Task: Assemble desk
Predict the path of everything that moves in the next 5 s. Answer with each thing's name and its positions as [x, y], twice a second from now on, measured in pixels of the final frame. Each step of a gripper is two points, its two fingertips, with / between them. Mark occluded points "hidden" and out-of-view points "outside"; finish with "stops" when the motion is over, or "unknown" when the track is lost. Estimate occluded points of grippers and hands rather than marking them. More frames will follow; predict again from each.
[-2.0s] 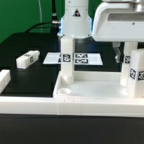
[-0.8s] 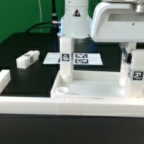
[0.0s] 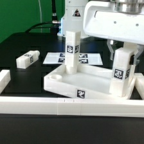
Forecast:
white tagged desk leg: [73, 49] [69, 52] stops
gripper: [116, 59]/[128, 62] [111, 54]/[137, 61] [90, 30]/[117, 33] [84, 30]/[110, 33] [78, 30]/[104, 32] [37, 28]/[60, 29] [30, 32]/[53, 33] [14, 46]/[34, 49] [5, 49]/[24, 51] [6, 52]/[24, 54] [14, 51]/[32, 51]

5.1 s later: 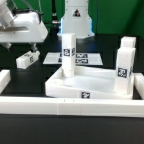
white tagged desk leg: [28, 59] [28, 59] [28, 59] [28, 59] [28, 59] [28, 59] [28, 59] [28, 57] [28, 53] [30, 44] [29, 44]
gripper: [14, 51]/[32, 51] [13, 55]/[31, 55] [10, 53]/[27, 54] [10, 54]/[27, 56] [14, 53]/[31, 55] [13, 58]/[30, 60] [14, 61]/[31, 63] [19, 62]/[26, 63] [18, 57]/[26, 57] [20, 46]/[28, 46] [19, 43]/[28, 44]

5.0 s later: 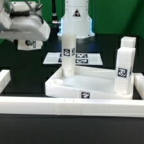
white tagged desk leg: [29, 44] [28, 43] [28, 45] [28, 48] [32, 49] [38, 50] [51, 49] [59, 51] [57, 53] [56, 54] [56, 56]
gripper: [19, 43]/[28, 44] [18, 39]/[27, 40] [21, 32]/[32, 32] [17, 33]/[28, 34] [27, 30]/[39, 30] [35, 29]/[47, 29] [42, 26]/[54, 27] [54, 30]/[66, 30] [53, 32]/[65, 32] [52, 32]/[64, 33] [52, 34]/[64, 35]

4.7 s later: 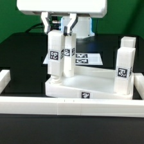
white tagged desk leg: [56, 55] [57, 56] [57, 59] [58, 61] [57, 62] [56, 62] stops
gripper: [52, 33]/[64, 34] [53, 35]/[65, 35] [54, 37]/[67, 37] [54, 40]/[66, 41] [49, 40]/[69, 42] [44, 35]/[71, 37] [42, 33]/[70, 35] [41, 40]/[68, 41] [43, 44]/[69, 45] [48, 45]/[64, 46] [49, 45]/[61, 46]

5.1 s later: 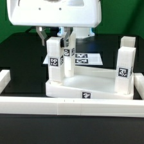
white desk top: [91, 84] [92, 84] [94, 84] [96, 85] [96, 85] [96, 85] [96, 85] [96, 85] [96, 85] [94, 84] [94, 84]
white tagged desk leg: [56, 61] [57, 62] [59, 62] [61, 63] [61, 63] [61, 63] [61, 63] [61, 63] [62, 63] [61, 63] [60, 63]
white tagged desk leg: [125, 70] [128, 70] [130, 69] [133, 68] [133, 68] [133, 68] [133, 68] [133, 68] [133, 68] [131, 68] [130, 69]
gripper: [50, 45]/[61, 46] [51, 45]/[61, 47] [55, 45]/[60, 48] [58, 45]/[59, 48] [54, 45]/[64, 50] [49, 46]/[69, 49] [50, 47]/[76, 49] [48, 48]/[77, 47] [53, 48]/[69, 47] [54, 48]/[67, 48] [54, 48]/[65, 49]

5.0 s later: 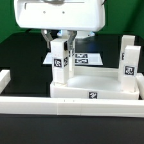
white tagged desk leg: [60, 63] [60, 63] [62, 63] [62, 63] [62, 63] [62, 63] [62, 63] [61, 63] [61, 64] [60, 64] [63, 64]
white tagged desk leg: [130, 69] [130, 69] [131, 68] [131, 68] [131, 68] [131, 68] [131, 68] [131, 68] [130, 68] [130, 68] [132, 66]
white tagged desk leg: [68, 53] [68, 53] [67, 53] [67, 53] [67, 53] [67, 53] [67, 53] [67, 53] [67, 53] [67, 53] [65, 53]
white tagged desk leg: [126, 55] [126, 55] [125, 54] [125, 54] [125, 54] [125, 54] [125, 54] [124, 54] [124, 54] [125, 54] [122, 53]
gripper: [54, 48]/[65, 49] [56, 48]/[63, 50] [59, 48]/[63, 50] [55, 47]/[68, 52] [52, 48]/[76, 51] [48, 50]/[76, 50] [47, 50]/[75, 49] [52, 50]/[68, 49] [54, 50]/[67, 50] [55, 49]/[66, 51] [60, 50]/[66, 52]

